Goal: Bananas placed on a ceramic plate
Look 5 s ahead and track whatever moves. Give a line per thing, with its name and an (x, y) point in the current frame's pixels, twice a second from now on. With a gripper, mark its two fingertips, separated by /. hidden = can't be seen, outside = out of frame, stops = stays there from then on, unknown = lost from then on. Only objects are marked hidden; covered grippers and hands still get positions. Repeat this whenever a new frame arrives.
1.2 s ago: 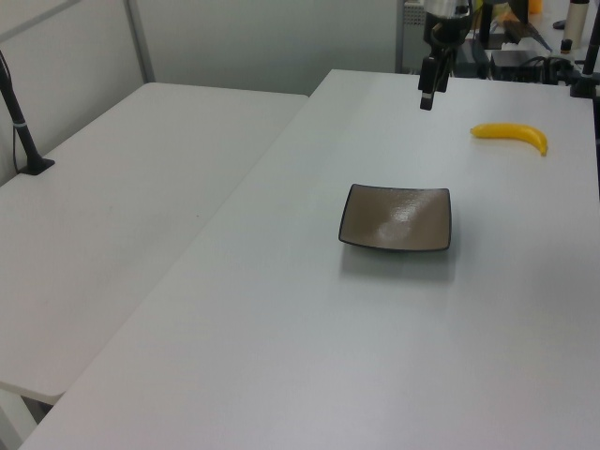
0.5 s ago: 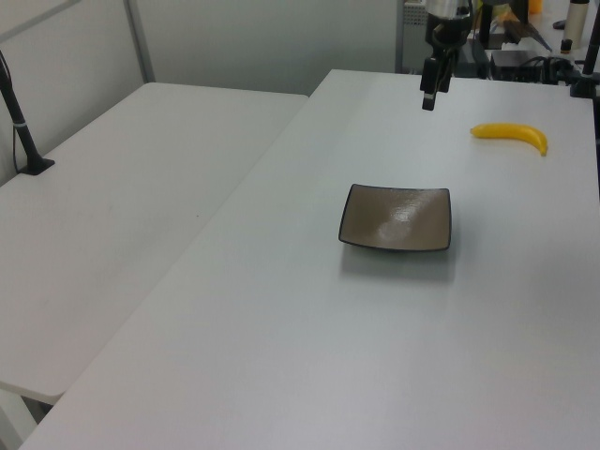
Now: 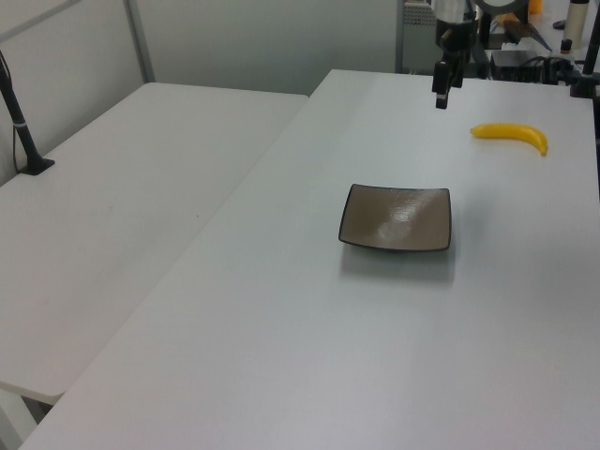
yellow banana: (513, 133) (513, 133) (513, 133) (513, 133) (513, 133) (513, 134) (513, 137) (502, 124) (466, 103) (419, 121) (390, 151)
gripper: (455, 89)/(441, 109) (488, 69)/(472, 88) (522, 68)/(506, 85) (527, 97)/(512, 114) (538, 119)/(523, 137) (540, 133)/(528, 148) (535, 140)/(530, 147) (526, 131)/(521, 136) (487, 113)/(481, 117) (441, 131)/(433, 134) (411, 159)/(403, 163)

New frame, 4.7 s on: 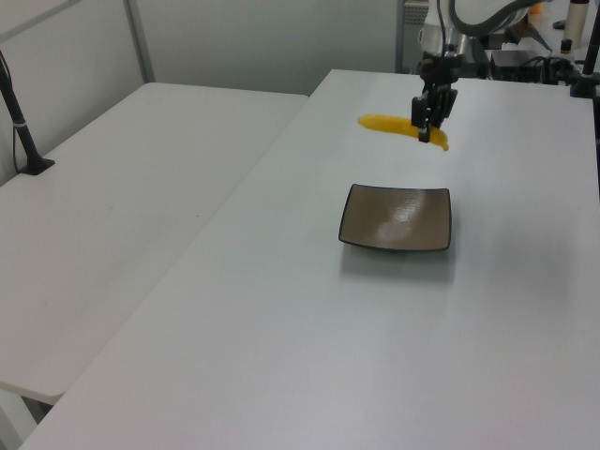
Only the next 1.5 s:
yellow banana: (405, 128) (383, 162) (380, 198) (383, 213)
gripper: (431, 141)/(423, 145) (403, 171)/(395, 175) (404, 179)/(391, 190) (405, 153)/(387, 169)

